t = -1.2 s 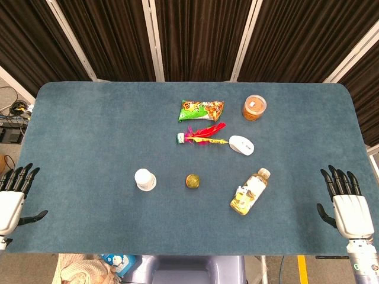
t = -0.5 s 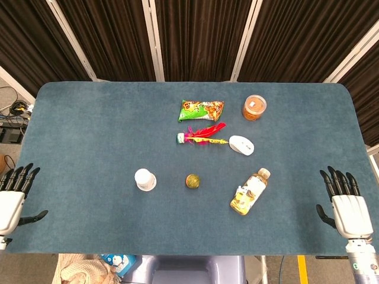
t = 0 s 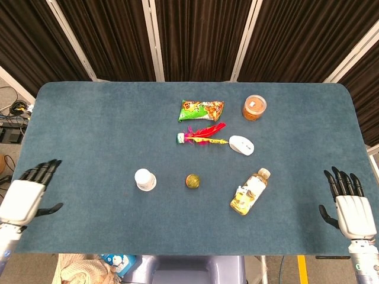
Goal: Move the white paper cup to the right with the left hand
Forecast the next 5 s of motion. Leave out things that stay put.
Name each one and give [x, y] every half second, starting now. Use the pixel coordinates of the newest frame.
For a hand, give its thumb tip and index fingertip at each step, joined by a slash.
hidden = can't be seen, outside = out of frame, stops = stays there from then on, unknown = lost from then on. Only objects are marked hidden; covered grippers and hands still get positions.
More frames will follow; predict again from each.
white paper cup: [145, 180] [145, 180] [145, 180] [145, 180] [145, 181] [153, 177] [176, 175] [191, 178] stops
left robot hand: [63, 204]/[61, 160] [104, 192]/[113, 155] [133, 189]/[145, 161] [136, 191]/[146, 163] [144, 189]/[150, 167] [153, 186]/[158, 165] [174, 184]/[181, 163] [191, 186]/[198, 165] [184, 190]/[194, 163] [166, 194]/[181, 157] [102, 204]/[108, 162]
right robot hand: [320, 205]/[324, 171] [322, 205]/[327, 170] [324, 204]/[331, 169] [325, 204]/[332, 169] [325, 204]/[333, 169] [326, 204]/[333, 169] [326, 204]/[334, 169] [326, 204]/[335, 169] [326, 204]/[335, 169] [326, 205]/[333, 170] [324, 206]/[329, 171]

